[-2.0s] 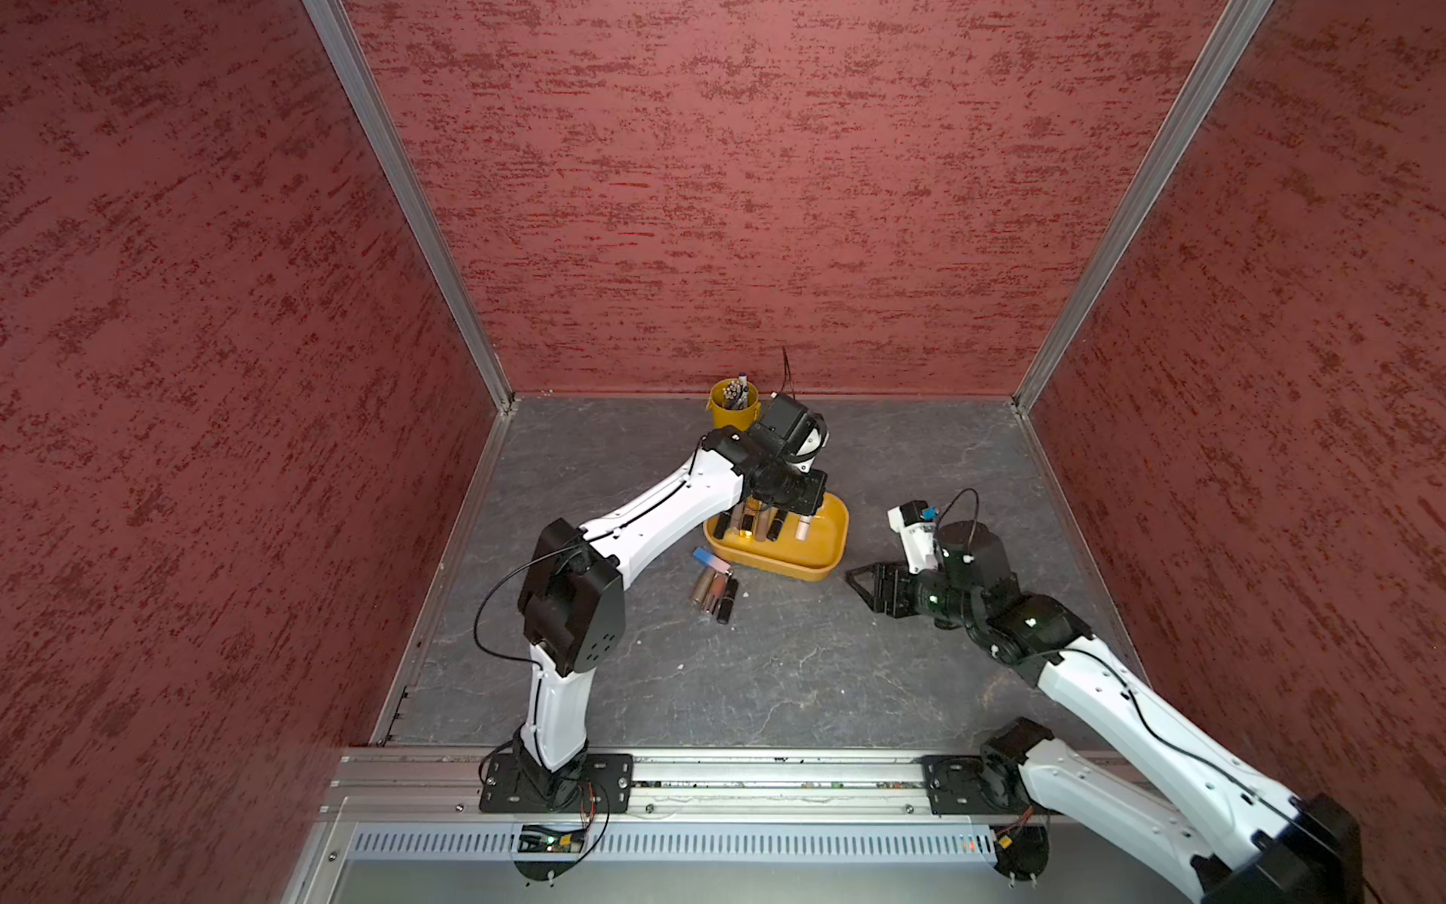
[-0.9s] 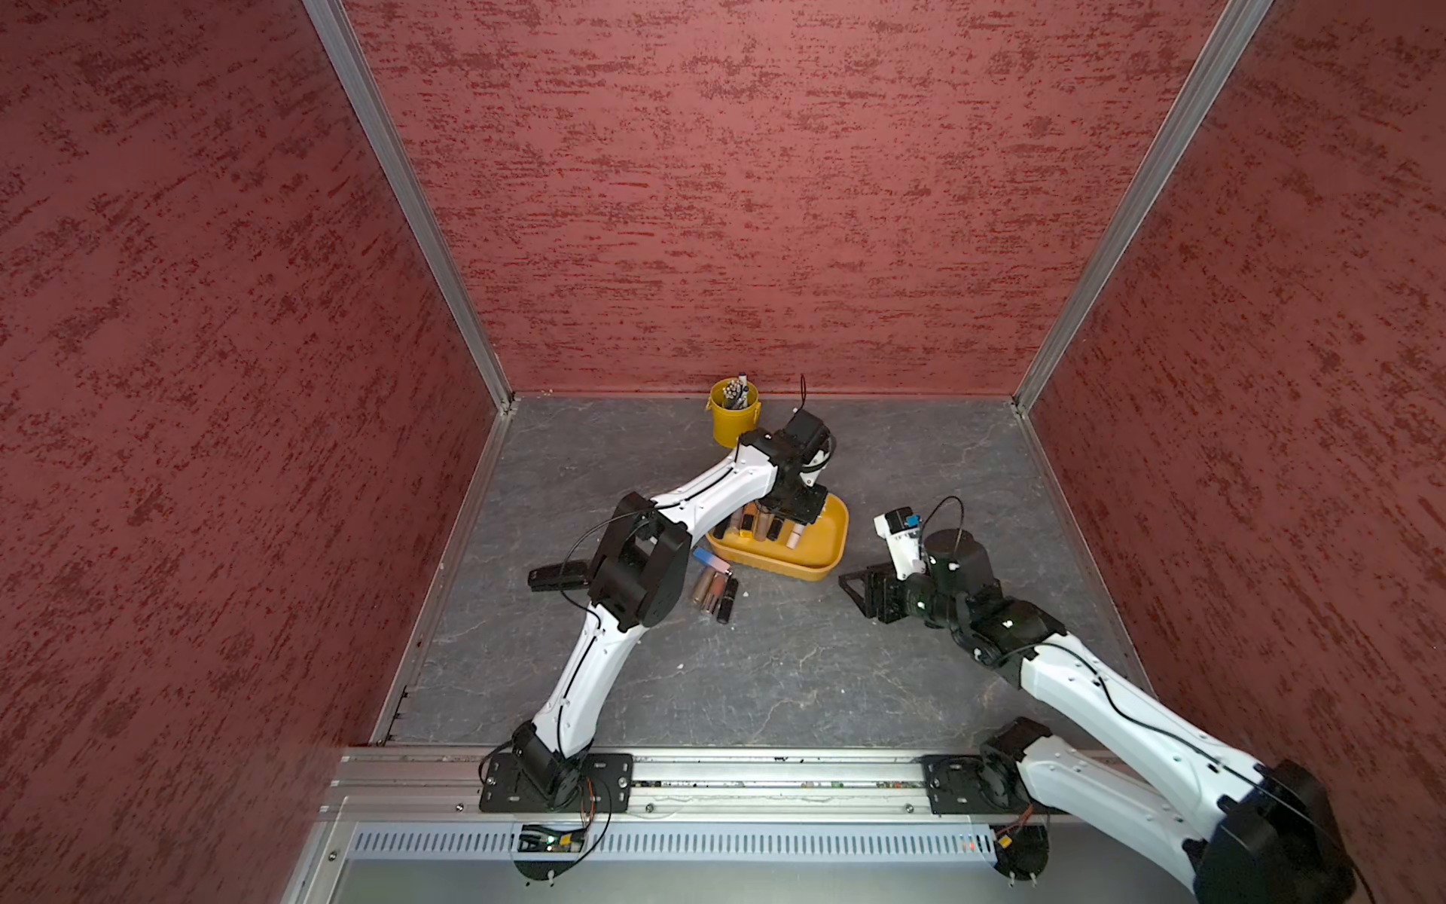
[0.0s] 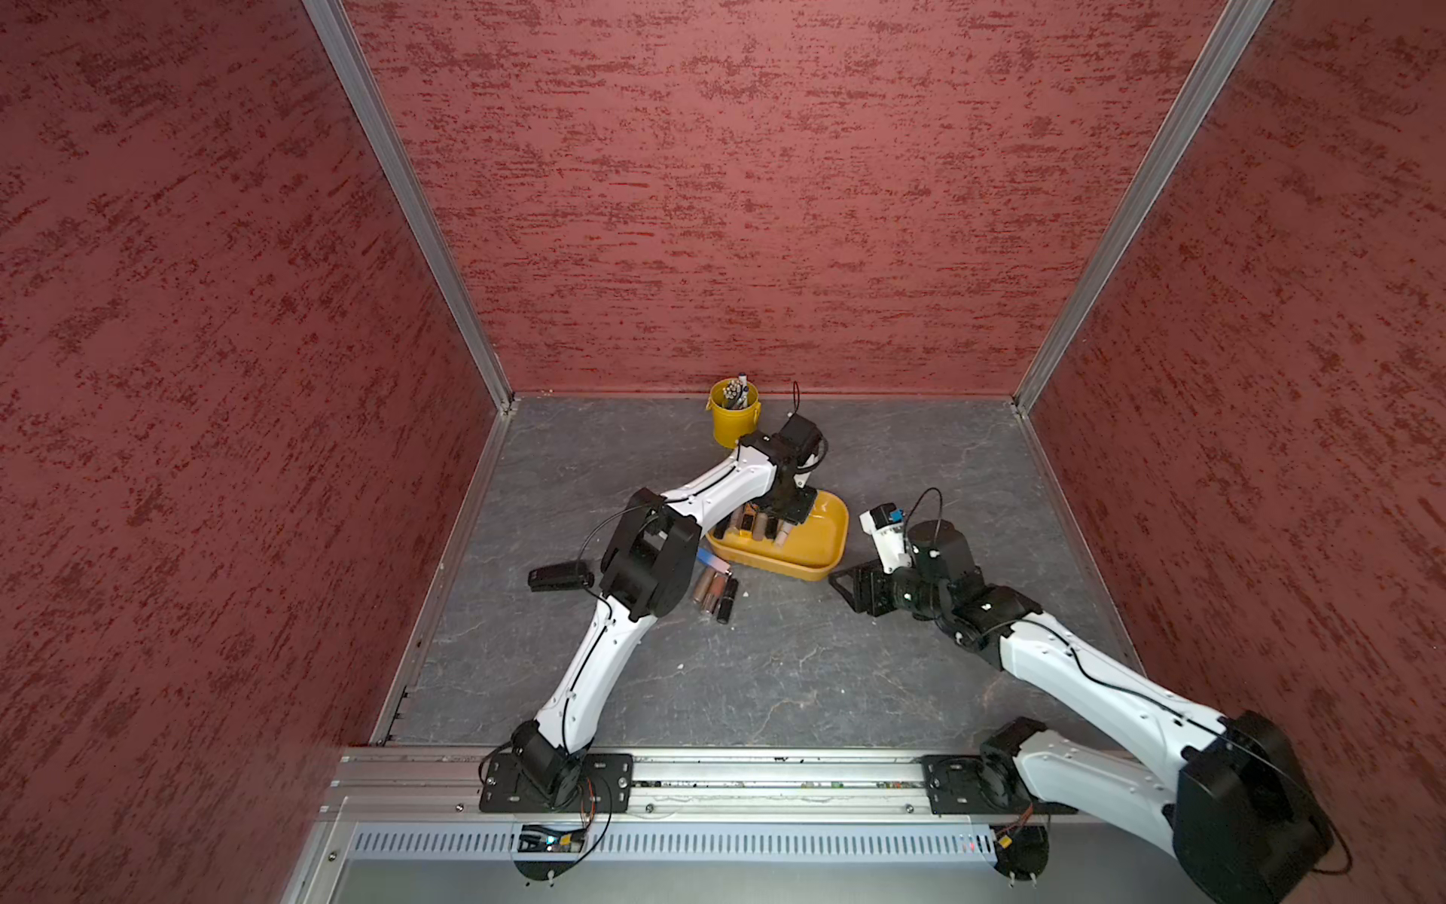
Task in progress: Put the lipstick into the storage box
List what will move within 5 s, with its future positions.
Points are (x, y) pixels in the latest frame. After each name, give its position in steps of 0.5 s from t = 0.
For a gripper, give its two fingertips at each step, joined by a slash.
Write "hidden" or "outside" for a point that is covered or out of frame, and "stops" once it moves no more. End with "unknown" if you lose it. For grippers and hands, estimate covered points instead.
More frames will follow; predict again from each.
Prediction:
black lipstick: (727, 601) (727, 601) (727, 601) (727, 601) hidden hidden hidden hidden hidden hidden (748, 542)
robot's left gripper: (786, 511)/(799, 516) (785, 511)/(799, 518) (788, 486)/(808, 493) (734, 544)/(758, 548) (724, 604)/(749, 608) (721, 609)/(745, 615) (719, 605)/(743, 611) (720, 604)/(741, 610) (727, 605)/(738, 609) (735, 590)/(746, 591) (750, 542)/(757, 541)
robot's right gripper: (830, 578)/(856, 571) (828, 575)/(855, 567) (824, 565)/(847, 560) (798, 576)/(821, 574) (791, 587)/(815, 586) (791, 590)/(815, 589) (790, 591)/(815, 589) (790, 591)/(815, 589) (791, 591)/(816, 589) (789, 572)/(811, 574) (778, 520)/(789, 523)

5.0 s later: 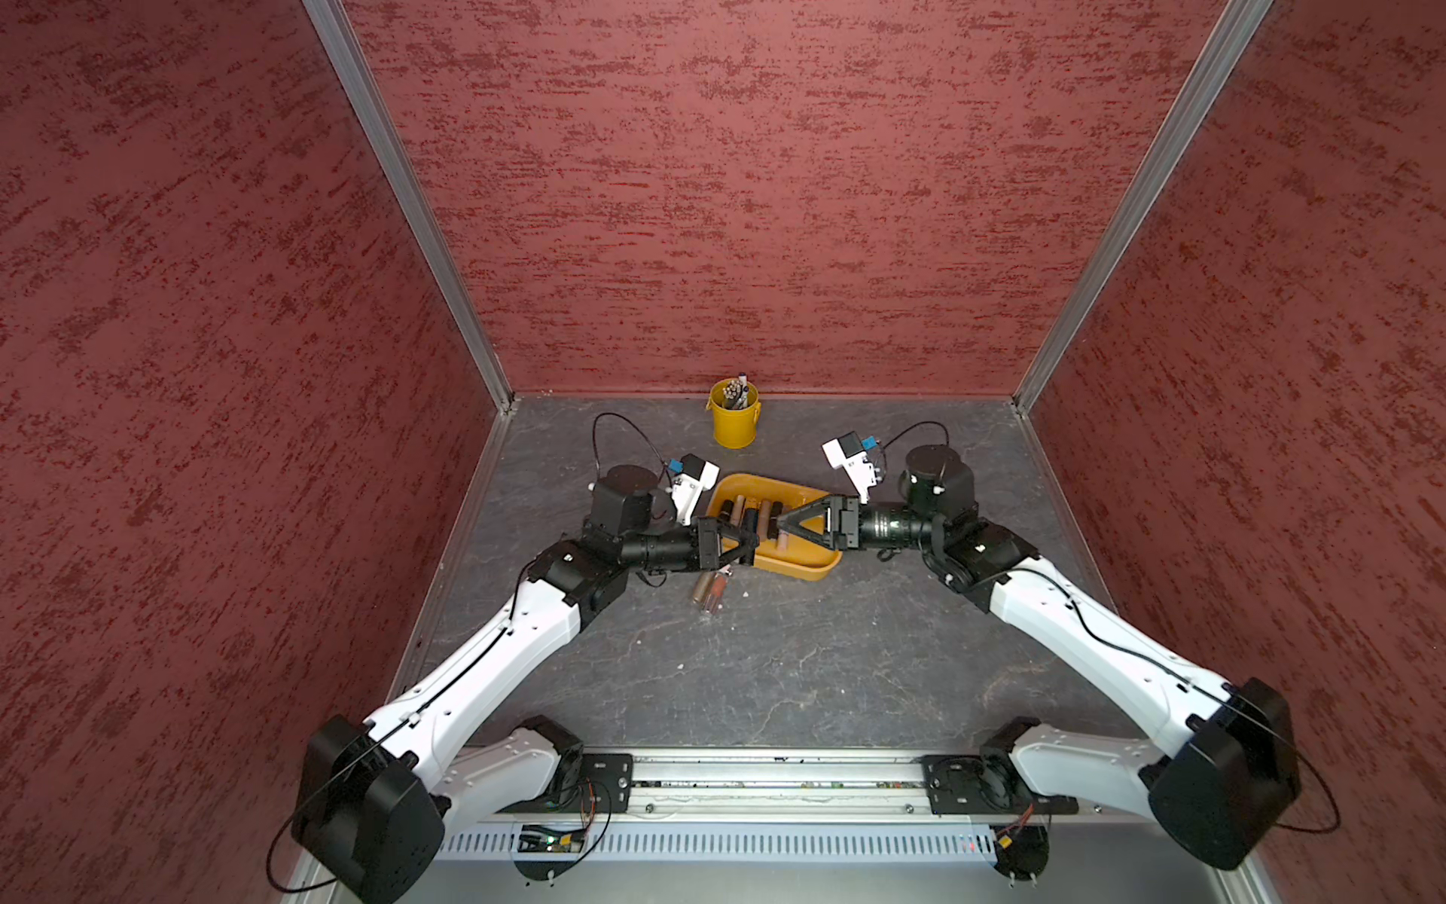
black lipstick: (748, 542) (766, 531) (772, 533) (777, 535) (780, 540) (798, 531) (807, 533) (805, 533) stops
robot's left gripper: (750, 542)/(757, 541) (767, 532)/(771, 531) (783, 535)/(786, 535) (783, 533)/(787, 533) (757, 522)/(774, 521) (665, 554)/(714, 547) (675, 596)/(727, 594) (677, 611)/(728, 606) stops

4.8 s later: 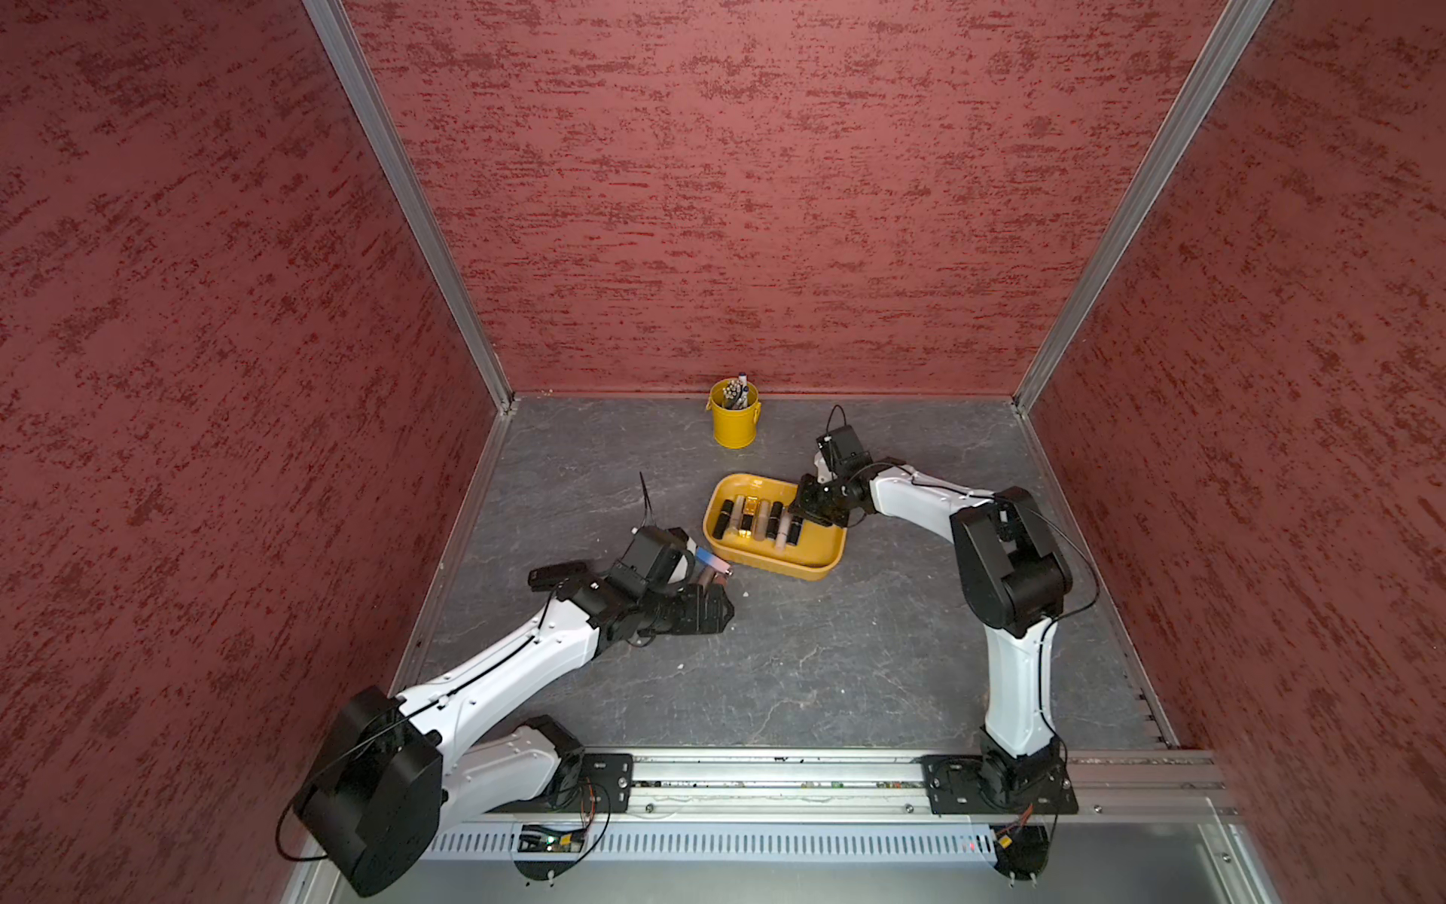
robot's left gripper: (681, 616)/(732, 613) (683, 616)/(733, 614) (682, 611)/(733, 608) (693, 602)/(744, 602) (709, 594)/(750, 596) (706, 596)/(745, 602) (705, 606)/(736, 613) (708, 608)/(723, 612) (715, 613)/(727, 616) (745, 603)/(757, 605) (772, 569)/(780, 568)
robot's right gripper: (794, 508)/(802, 512) (790, 510)/(805, 517) (793, 494)/(809, 502) (821, 506)/(838, 513) (837, 530)/(855, 536) (837, 532)/(855, 538) (835, 532)/(852, 539) (836, 530)/(854, 537) (836, 534)/(853, 541) (821, 528)/(836, 536) (799, 511)/(805, 519)

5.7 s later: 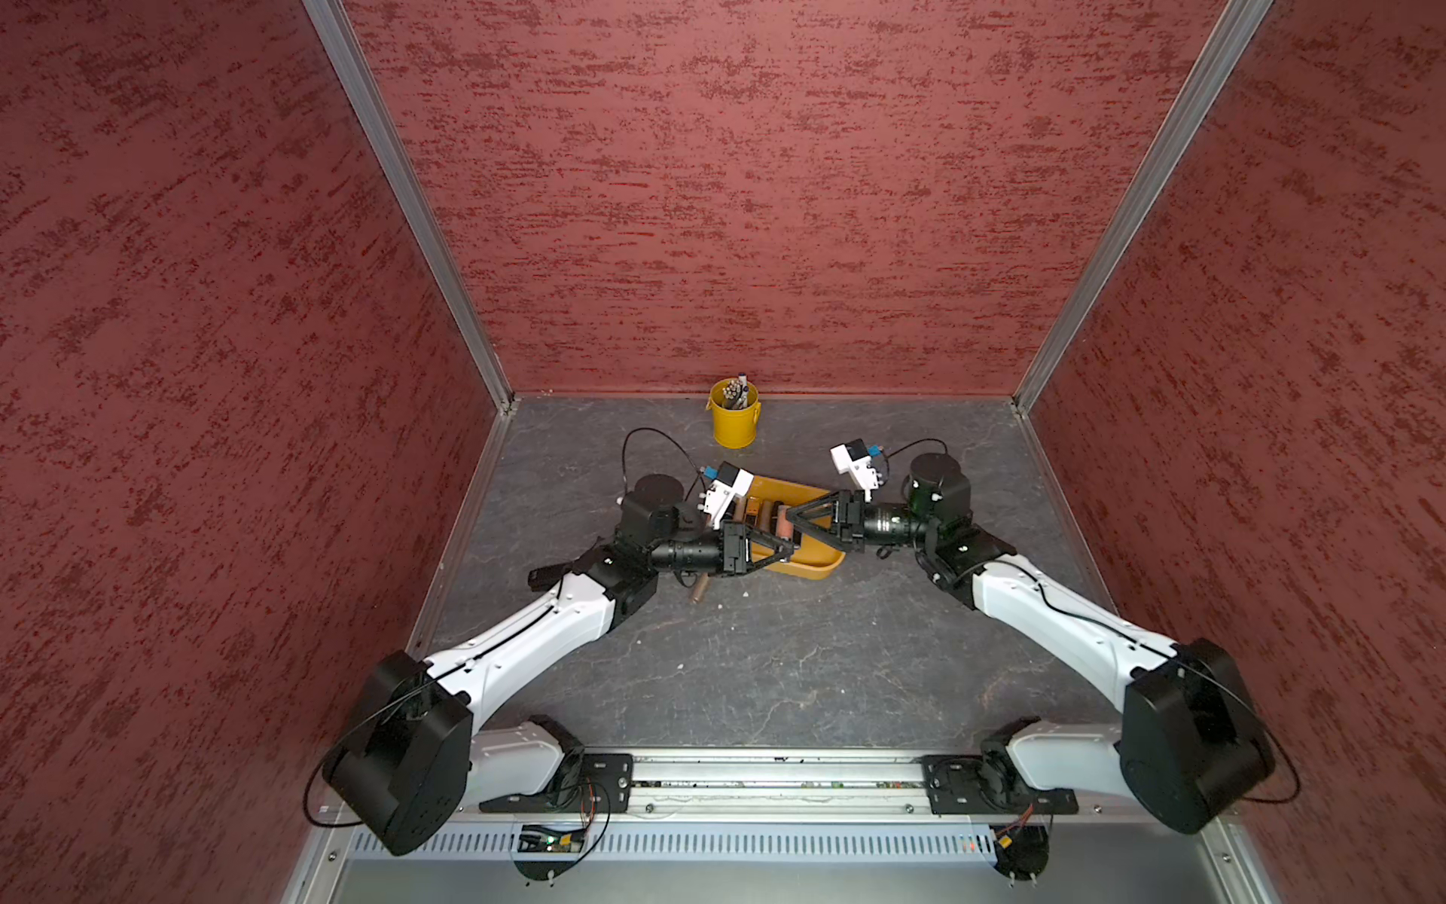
reddish lip gloss tube: (784, 538) (789, 542) (789, 541) (791, 537) (805, 533) stops
robot's left gripper: (787, 551)/(792, 550) (791, 555)/(796, 553) (789, 555)/(799, 552) (759, 544)/(783, 540) (674, 564)/(724, 556) (650, 594)/(704, 585) (653, 600)/(703, 588) (655, 600)/(705, 588) (658, 605)/(707, 593) (659, 607)/(707, 595) (664, 616)/(715, 607)
robot's right gripper: (786, 515)/(790, 523) (777, 518)/(780, 523) (776, 519)/(778, 523) (782, 508)/(787, 511) (801, 496)/(812, 498) (809, 515)/(819, 518) (805, 511)/(814, 514) (804, 516)/(813, 519) (799, 515)/(814, 519) (797, 514)/(816, 520) (803, 487)/(823, 494)

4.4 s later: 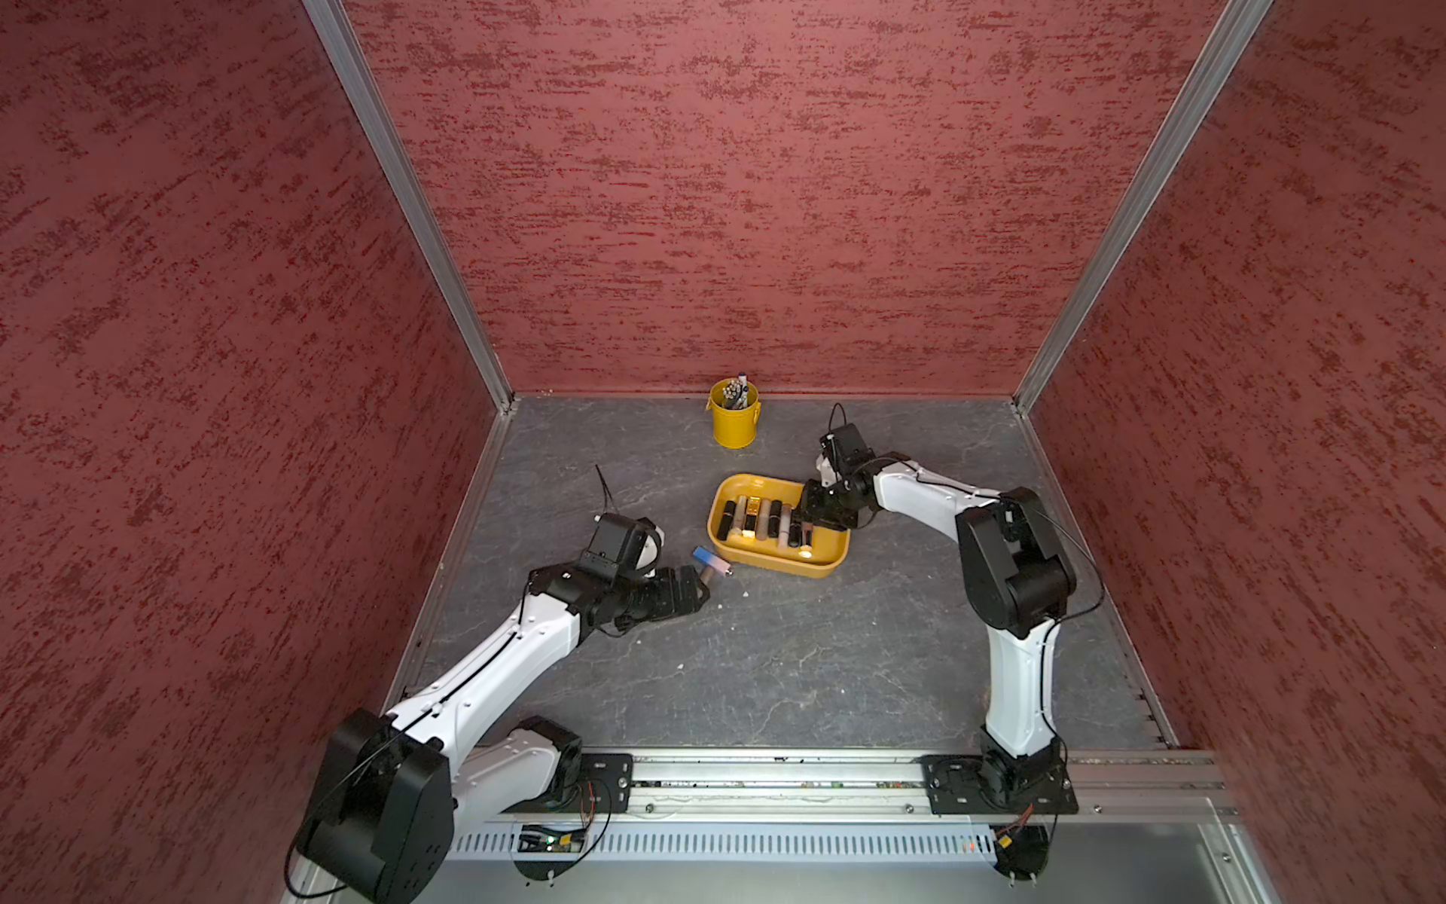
tan lip gloss tube: (700, 590) hidden hidden hidden hidden hidden hidden (752, 527) stops
robot's left gripper: (659, 607)/(707, 595) (663, 616)/(713, 606) (681, 589)/(728, 592) (689, 587)/(720, 593) (692, 592)/(704, 595) (689, 604)/(700, 606) (728, 574)/(737, 574) (754, 547)/(760, 547) stops
robot's right gripper: (797, 514)/(816, 520) (800, 488)/(820, 495) (819, 506)/(839, 513) (827, 515)/(846, 521) (826, 515)/(845, 522) (821, 517)/(839, 524) (786, 516)/(796, 525) (762, 517)/(768, 524) (756, 516)/(761, 523) (745, 520)/(749, 524) (744, 521)/(746, 524)

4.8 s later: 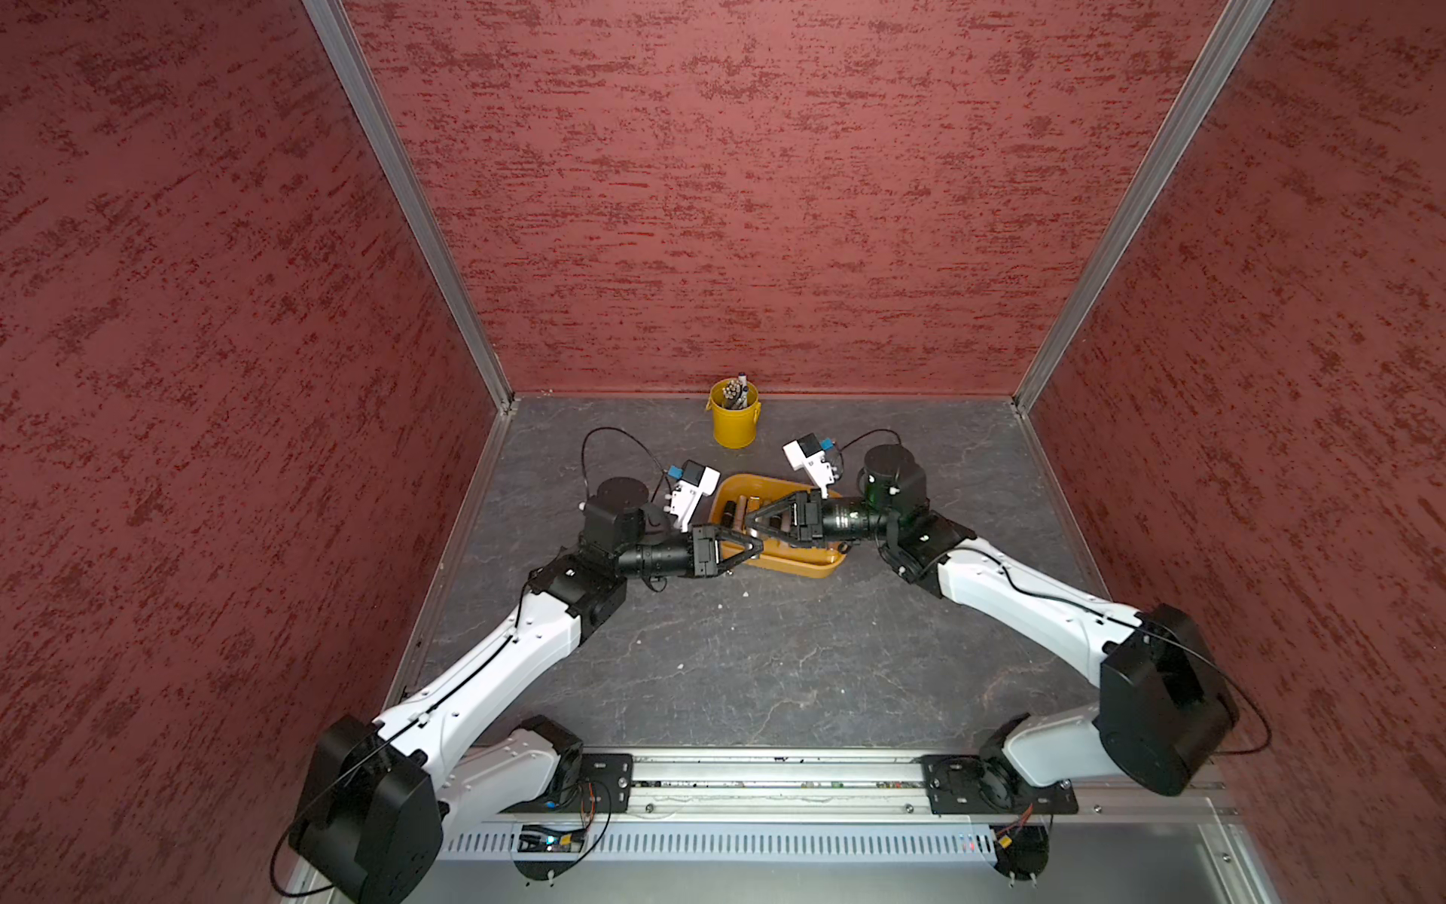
tan lip gloss tube: (755, 529) (756, 529) (781, 520) (806, 532) stops
robot's left gripper: (756, 547)/(761, 547) (743, 546)/(768, 545) (699, 547)/(737, 546) (663, 581)/(713, 579) (652, 587)/(703, 589) (654, 588)/(705, 592) (659, 590)/(709, 597) (684, 560)/(722, 595) (686, 553)/(705, 600) (694, 547)/(707, 596) (698, 537)/(711, 584)
robot's right gripper: (745, 521)/(747, 523) (744, 518)/(746, 520) (778, 505)/(788, 505) (804, 519)/(814, 519) (807, 520)/(817, 521) (804, 513)/(815, 516) (800, 514)/(816, 518) (804, 511)/(820, 516) (813, 519)/(830, 523) stops

